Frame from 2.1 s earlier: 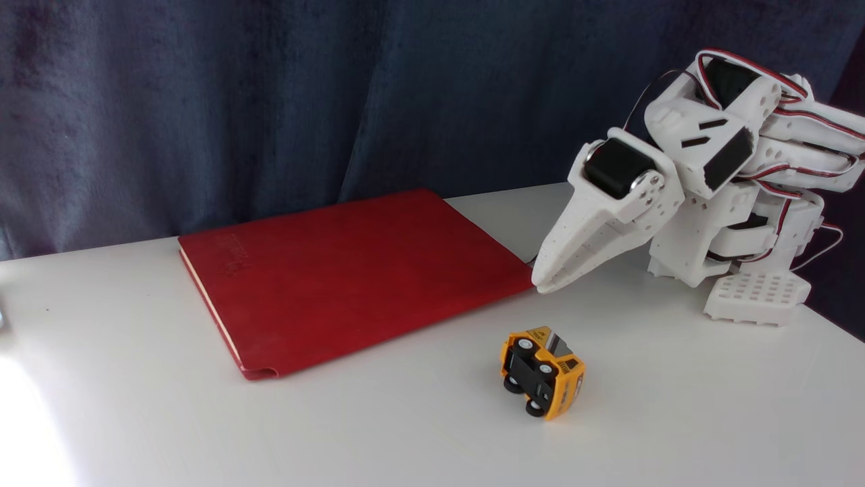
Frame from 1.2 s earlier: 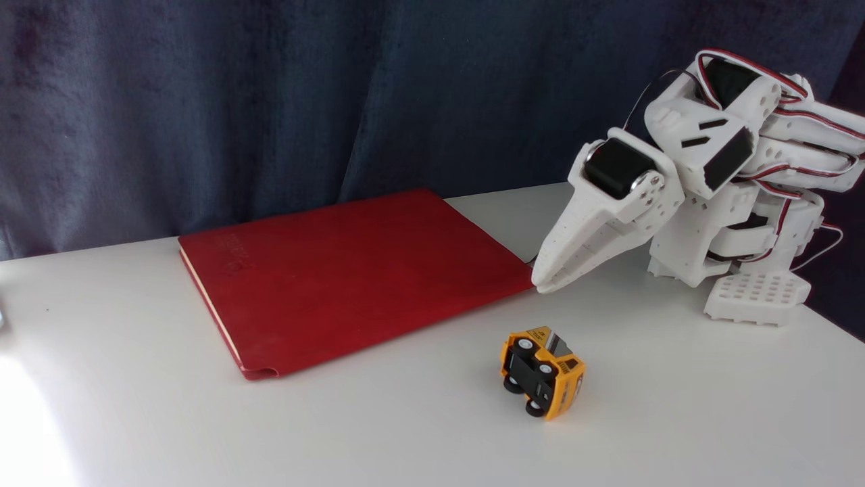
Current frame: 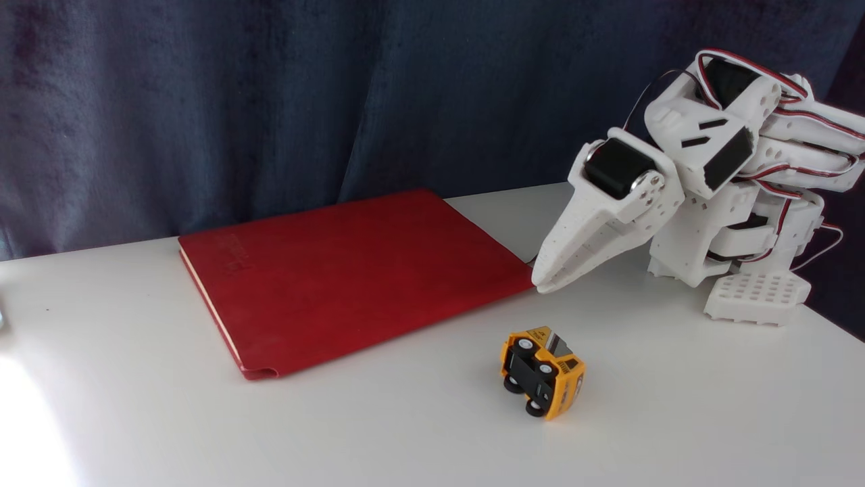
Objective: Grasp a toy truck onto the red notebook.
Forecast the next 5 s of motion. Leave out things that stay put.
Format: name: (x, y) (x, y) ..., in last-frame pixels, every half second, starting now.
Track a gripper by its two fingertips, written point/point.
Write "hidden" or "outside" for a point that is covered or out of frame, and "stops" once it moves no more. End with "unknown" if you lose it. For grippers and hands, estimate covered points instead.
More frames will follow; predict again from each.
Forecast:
yellow toy truck: (542, 372) (542, 372) (542, 372) (542, 372) (542, 372) (542, 372) (537, 368) (537, 368) (538, 368) (547, 354) (519, 299)
gripper: (538, 281)/(538, 281) (535, 275)/(532, 271) (564, 220)/(544, 208) (571, 271)/(533, 260) (591, 347)/(553, 355) (612, 354)/(581, 381) (579, 329)/(549, 359) (555, 332)/(525, 363) (549, 341)/(518, 371) (560, 348)/(538, 374) (564, 351)/(554, 362)

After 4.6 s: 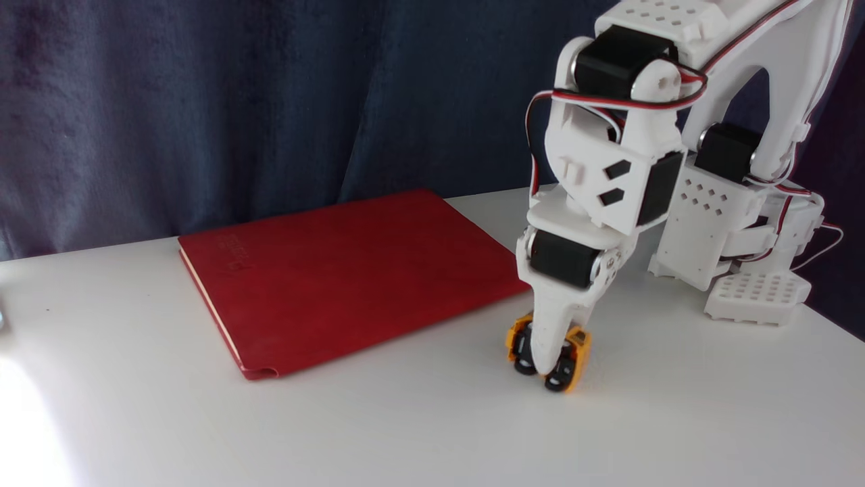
yellow toy truck: (549, 352) (511, 286) (473, 219) (443, 175) (443, 216) (442, 244) (437, 253) stops
gripper: (562, 348)/(546, 367) (573, 340)/(564, 351) (520, 155)/(510, 156) (451, 183)/(439, 187) (446, 217)/(436, 222) (451, 241)/(441, 249) (438, 249)/(423, 264) (449, 194)/(435, 206) (552, 229)/(551, 229) (511, 247)/(507, 244) (521, 259)/(517, 255)

